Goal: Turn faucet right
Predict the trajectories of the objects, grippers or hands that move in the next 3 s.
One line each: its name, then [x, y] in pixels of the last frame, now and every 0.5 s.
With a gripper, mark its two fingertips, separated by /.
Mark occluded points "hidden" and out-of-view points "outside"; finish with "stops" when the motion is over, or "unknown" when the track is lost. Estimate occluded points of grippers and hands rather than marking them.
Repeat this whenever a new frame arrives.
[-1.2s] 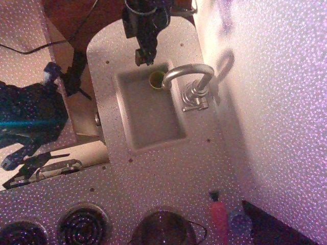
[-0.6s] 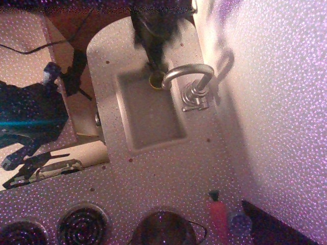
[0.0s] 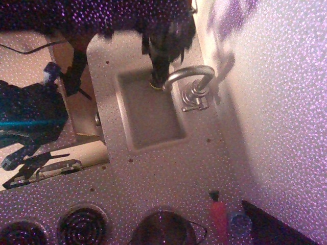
silver curved faucet spout: [191, 78] [194, 80] [196, 83] [198, 85] [201, 88] [205, 89] [207, 90]
black robot gripper: [155, 86]/[161, 86] [158, 95]/[163, 94] [162, 97]/[168, 96] [165, 102]/[171, 100] [174, 107]/[180, 105] [186, 111]/[192, 108] [190, 112]/[196, 110]

